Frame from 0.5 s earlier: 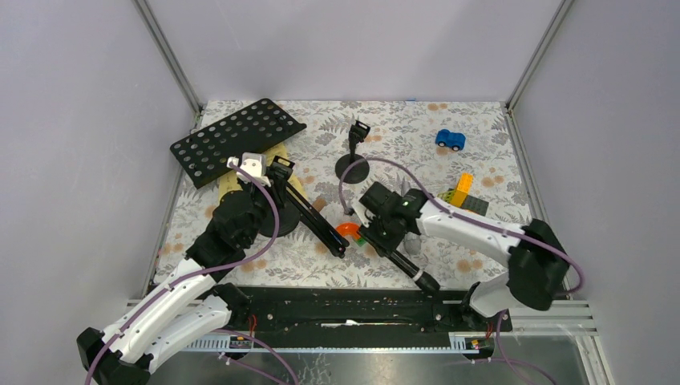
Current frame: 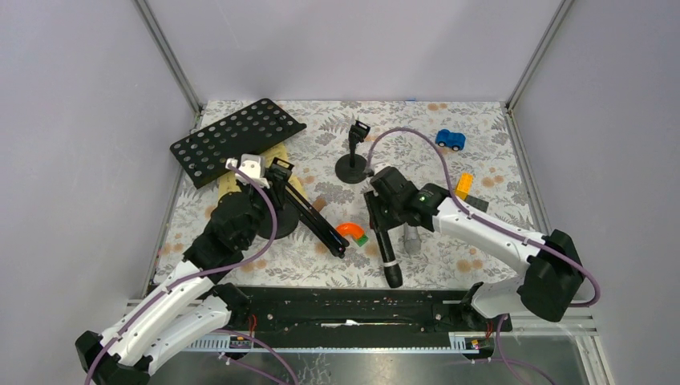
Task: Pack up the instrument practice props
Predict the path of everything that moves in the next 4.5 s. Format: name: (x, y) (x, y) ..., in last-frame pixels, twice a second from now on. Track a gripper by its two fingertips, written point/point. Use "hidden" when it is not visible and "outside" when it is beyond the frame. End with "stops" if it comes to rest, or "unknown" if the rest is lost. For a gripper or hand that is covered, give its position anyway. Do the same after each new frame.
black handheld microphone: (384, 241) (384, 233) (385, 224) (386, 222) (391, 223) (395, 223) stops
black round-base microphone stand: (279, 203) (283, 205) (287, 207) (306, 159) (320, 118) (324, 119) (334, 130) stops
robot's left gripper: (278, 175)/(285, 176) (281, 177)/(288, 178) (288, 181)/(295, 183) (313, 123)/(320, 126) (333, 92)/(338, 95) (336, 99)/(340, 101) (346, 113)/(350, 115) (335, 118)/(351, 127) (313, 124)/(335, 131) (274, 153)/(302, 149)
robot's right gripper: (372, 225)/(383, 221) (382, 203)/(392, 204) (376, 195)/(396, 195) (389, 171)/(411, 171) (400, 180)/(423, 177) (400, 187)/(425, 184) (398, 193)/(422, 189) (399, 193)/(423, 189) (401, 197)/(426, 192) (417, 200)/(450, 196)

